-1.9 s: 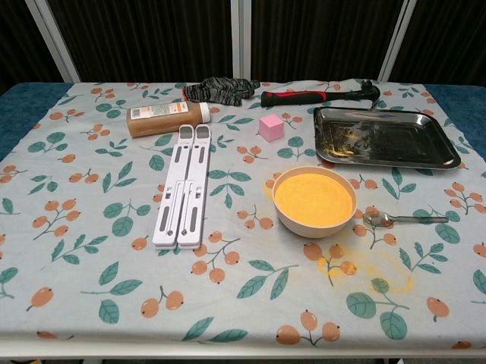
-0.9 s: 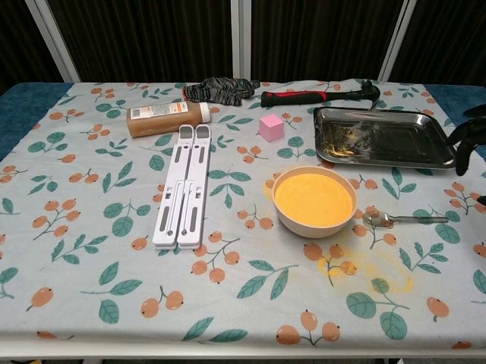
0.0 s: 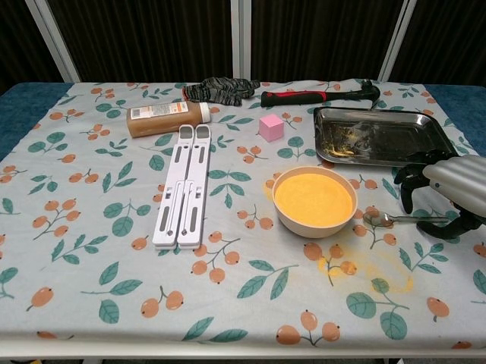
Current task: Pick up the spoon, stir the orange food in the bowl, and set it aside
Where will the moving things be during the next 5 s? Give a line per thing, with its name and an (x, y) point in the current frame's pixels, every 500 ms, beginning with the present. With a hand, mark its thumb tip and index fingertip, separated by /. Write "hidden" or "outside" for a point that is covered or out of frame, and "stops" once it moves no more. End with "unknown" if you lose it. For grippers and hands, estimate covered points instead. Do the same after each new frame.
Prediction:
metal spoon: (402, 219) (401, 223) (410, 203) (352, 183) (326, 179) (318, 178) (318, 178) (318, 178) (318, 179) (316, 182) (322, 165)
five-fingered robot hand: (418, 224)/(409, 212) (414, 224)/(406, 216) (423, 203)/(415, 195) (366, 181)/(358, 174) (357, 176)/(328, 137) (364, 167)/(328, 123) (354, 172)/(335, 155) (337, 181)/(325, 170) (333, 182)/(324, 174) (330, 179)/(322, 173) (333, 156)/(323, 152)

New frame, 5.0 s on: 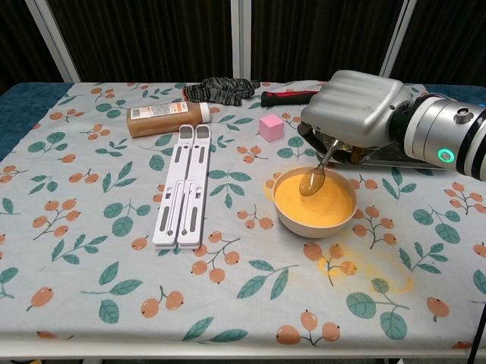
metal spoon: (322, 165) (331, 162) (329, 160) (328, 162) (312, 171) (325, 156) (304, 169) (325, 146) (313, 168) (320, 147) (331, 152)
five-fingered robot hand: (333, 156)/(323, 152) (339, 151)/(327, 149) (338, 149)/(324, 147) (336, 151)/(323, 149) (321, 159)/(306, 157) (333, 144)/(318, 142) (311, 156)/(297, 154) (333, 134)/(318, 132) (320, 158)/(305, 155) (329, 136)/(314, 133) (342, 141)/(330, 137)

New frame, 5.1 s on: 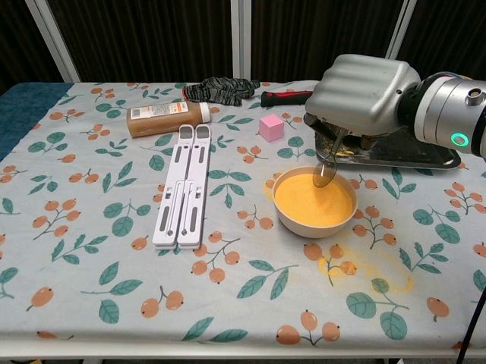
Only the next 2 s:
metal spoon: (333, 154) (336, 164) (365, 126) (376, 138) (379, 142)
five-fingered robot hand: (345, 144)/(334, 139) (348, 160)/(338, 155) (378, 127)/(372, 120) (393, 142)/(387, 129) (412, 124)/(396, 86)

